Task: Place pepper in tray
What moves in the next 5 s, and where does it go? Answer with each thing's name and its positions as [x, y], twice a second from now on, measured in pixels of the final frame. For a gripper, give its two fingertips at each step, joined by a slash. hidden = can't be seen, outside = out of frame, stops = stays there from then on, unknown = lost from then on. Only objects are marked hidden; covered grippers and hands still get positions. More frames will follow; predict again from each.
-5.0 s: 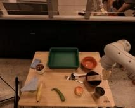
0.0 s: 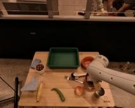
robot's right gripper: [97, 88]/[89, 73] [94, 89]/[87, 74] [93, 90]/[87, 75] [96, 91]/[89, 76] [90, 90]/[84, 75] [77, 90]/[73, 74] [69, 92]/[67, 76] [64, 93]/[64, 77] [61, 94]/[62, 78] [59, 94]/[62, 79] [57, 94]/[62, 80]

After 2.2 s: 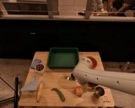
green pepper: [59, 94] [59, 94] [59, 94] [59, 94] [59, 94] [59, 94] [59, 94] [59, 94] [60, 93] [60, 93] [62, 92]
robot's right gripper: [85, 90]/[80, 74] [73, 90]/[70, 74] [67, 92]/[66, 76] [63, 93]/[63, 77] [60, 94]/[62, 78] [58, 94]/[62, 79] [57, 94]/[62, 80] [57, 95]/[61, 81] [59, 94]/[61, 86] [61, 91]/[61, 90] [62, 91]/[63, 90]

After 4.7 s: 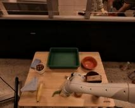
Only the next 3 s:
green pepper: [61, 93] [62, 91] [64, 88] [66, 86] [68, 84] [70, 81] [71, 79]
robot's right gripper: [61, 91]/[61, 90] [63, 90]/[63, 89] [64, 86]/[64, 85] [67, 85]/[67, 82] [69, 83]/[69, 81] [72, 80]/[72, 79] [73, 79]/[73, 78]

